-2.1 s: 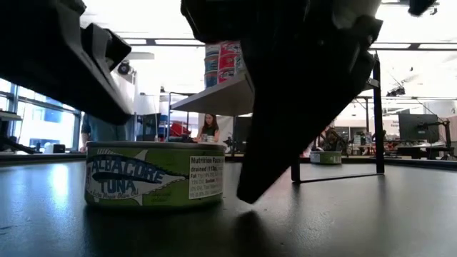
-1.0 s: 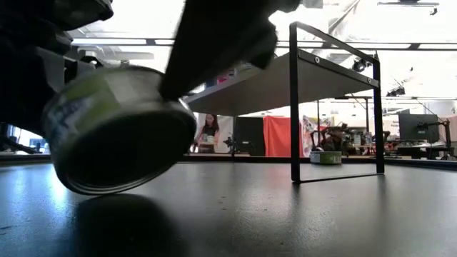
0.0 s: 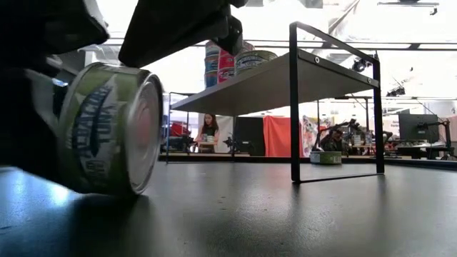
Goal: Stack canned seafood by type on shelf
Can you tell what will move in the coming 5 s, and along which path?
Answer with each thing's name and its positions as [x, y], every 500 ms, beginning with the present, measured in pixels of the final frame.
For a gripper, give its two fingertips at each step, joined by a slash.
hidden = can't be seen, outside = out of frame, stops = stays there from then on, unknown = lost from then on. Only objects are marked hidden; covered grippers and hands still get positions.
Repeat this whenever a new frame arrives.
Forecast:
green tuna can: [110, 129] [108, 133] [119, 134] [130, 136] [141, 137] [162, 138] [134, 31] [202, 1] [266, 7] [291, 20] [291, 38]
right gripper: [129, 68]/[121, 59] outside outside outside [166, 107]/[121, 87] [184, 143]/[149, 123] [141, 27]/[123, 18] outside [297, 4]/[280, 0] [299, 13]/[282, 9] [302, 29]/[286, 25]

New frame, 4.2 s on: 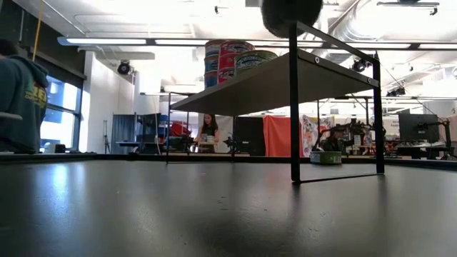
green tuna can: [291, 9] [291, 27] [291, 45] [291, 63] stops
green tuna can: [326, 158] [326, 158] [326, 158] [326, 158] [326, 158] [326, 158] [326, 158] [326, 158] [326, 158] [354, 159] [387, 161]
right gripper: [297, 4]/[280, 0] [300, 20]/[284, 16] [304, 35]/[288, 31] [307, 51]/[291, 47] [304, 20]/[295, 13] outside [358, 75]/[354, 71] [338, 119]/[334, 117] [328, 147]/[324, 146] [356, 152]/[352, 151] [393, 152]/[388, 152]

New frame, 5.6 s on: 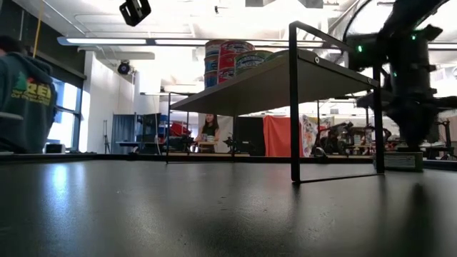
green tuna can: [398, 161] [398, 161] [398, 161] [398, 161] [405, 162] [420, 163] [440, 164] [454, 167] hidden hidden [400, 208]
right gripper: [416, 148]/[411, 147] [389, 144]/[385, 143] [387, 144]/[383, 142] [394, 149]/[390, 148] [405, 152]/[401, 151] [425, 152]/[420, 152] [448, 152]/[444, 151] outside outside outside [411, 141]/[389, 140]

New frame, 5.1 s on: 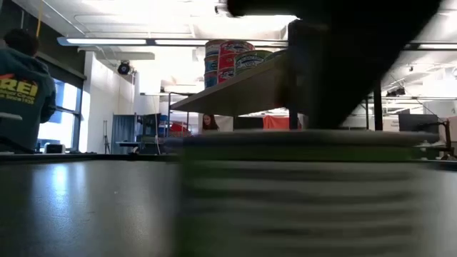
green tuna can: [300, 207] [44, 168] [51, 167] [53, 166] [53, 166] [67, 167] [105, 172] [148, 178] [166, 180] stops
left gripper: outside outside outside [0, 96]/[0, 89] [18, 146]/[27, 143] [40, 160]/[51, 158] [62, 130]/[72, 128] [85, 92]/[93, 90] [108, 105]/[116, 99] [129, 133]/[138, 125] [123, 144]/[131, 139]
right gripper: [327, 133]/[311, 131] [54, 141]/[44, 137] [160, 138]/[153, 135] [289, 139]/[270, 135] [429, 92]/[410, 85] [356, 69]/[345, 63] [288, 78]/[277, 69] [234, 94]/[223, 81] [220, 114]/[208, 101] [204, 104]/[195, 91] [310, 164]/[297, 157]

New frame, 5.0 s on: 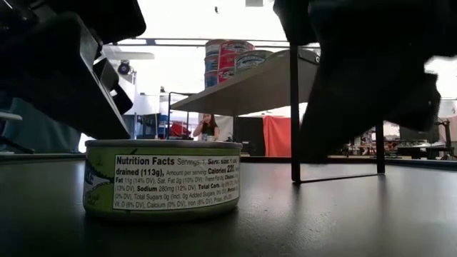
green tuna can: [163, 180] [140, 160] [115, 139] [99, 128] [93, 128] [88, 129] [110, 132] [149, 136] [176, 138] [194, 139] [164, 48]
left gripper: [123, 144]/[131, 139] [106, 146]/[116, 141] [86, 155]/[97, 149] [71, 169]/[82, 161] [69, 171]/[80, 164] [65, 173]/[76, 166] [54, 157]/[66, 150] [39, 131]/[51, 126] outside outside outside
right gripper: [310, 164]/[297, 157] [247, 153]/[235, 144] [182, 112]/[173, 102] [138, 62]/[132, 53] [133, 66]/[127, 57] [126, 63]/[120, 54] [125, 36]/[119, 29] [141, 23]/[135, 21] [167, 88]/[153, 81] [183, 118]/[168, 111] [158, 24]/[148, 22]

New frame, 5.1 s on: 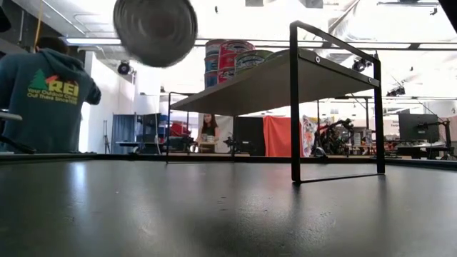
green tuna can: [156, 25] [220, 1] [277, 9] [298, 27] [296, 36] [295, 43] [295, 45] stops
left gripper: outside outside outside outside outside outside outside outside outside [104, 20]/[100, 16] [106, 41]/[103, 37]
right gripper: [151, 0]/[141, 0] outside outside [305, 4]/[291, 4] [304, 15]/[289, 12] [303, 24]/[287, 19] outside outside outside outside outside

